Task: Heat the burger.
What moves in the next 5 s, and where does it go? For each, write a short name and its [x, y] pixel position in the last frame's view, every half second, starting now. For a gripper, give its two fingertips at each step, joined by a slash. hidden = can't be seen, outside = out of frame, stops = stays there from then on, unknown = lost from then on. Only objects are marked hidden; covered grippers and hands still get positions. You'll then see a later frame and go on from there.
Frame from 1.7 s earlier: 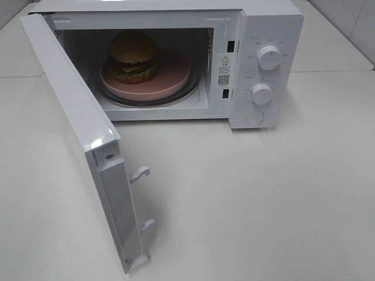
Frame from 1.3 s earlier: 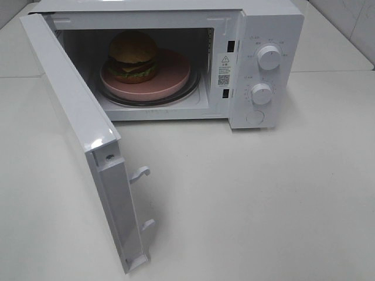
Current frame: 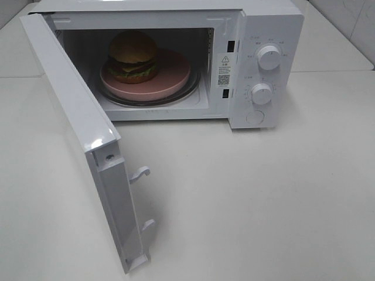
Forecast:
white microwave door: [83, 134] [83, 134] [83, 134] [83, 134] [83, 134] [83, 134] [83, 134] [83, 134] [92, 130] [105, 123] [118, 114]
left gripper: outside outside outside outside outside outside [32, 123]/[34, 127] [52, 120]/[54, 124] [64, 120]/[66, 123] [73, 117]/[75, 121] [83, 110]/[85, 114]

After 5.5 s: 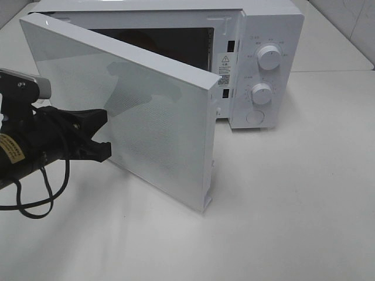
white microwave door: [126, 107] [132, 96] [138, 86] [140, 80] [141, 76] stops
left gripper: [104, 114]/[106, 117] [115, 99]/[117, 102] [125, 84]/[127, 87] [139, 73]/[142, 76] [151, 66]/[153, 68] [171, 61]/[173, 63] [196, 53]/[198, 55] [195, 59]/[198, 61] [201, 88]/[203, 90] [223, 131]/[225, 135] [139, 167]/[140, 171]

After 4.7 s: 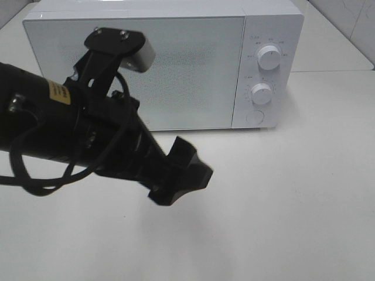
left gripper: [209, 172]/[210, 176] [92, 164]/[92, 169] [22, 160]/[22, 164] outside outside outside outside outside outside outside outside

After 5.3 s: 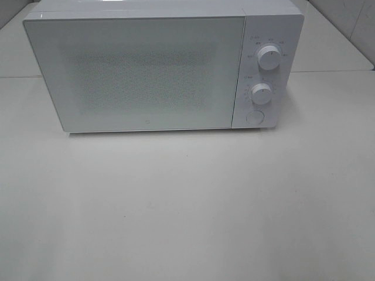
right gripper: outside outside outside [316, 103]/[360, 101] [276, 112]/[320, 108] [248, 100]/[291, 97] [238, 93]/[280, 91] [239, 94]/[280, 92] [241, 94]/[279, 93] [246, 94]/[275, 93] [251, 94]/[270, 94]

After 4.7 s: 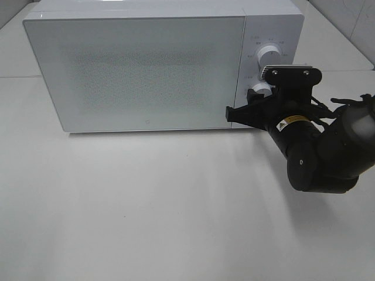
right gripper: [251, 94]/[270, 94] [251, 93]/[270, 94] [254, 88]/[267, 99] [263, 85]/[257, 103] [265, 84]/[254, 104] [264, 83]/[253, 106] [265, 80]/[249, 111] [268, 78]/[249, 116] [281, 80]/[261, 120] [296, 77]/[279, 109] [313, 67]/[305, 82]

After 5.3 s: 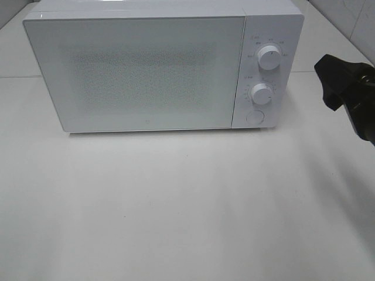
right gripper: [322, 62]/[318, 67] [278, 106]/[277, 106] [274, 149]/[275, 144] [330, 169]/[330, 164] outside outside outside outside outside outside outside

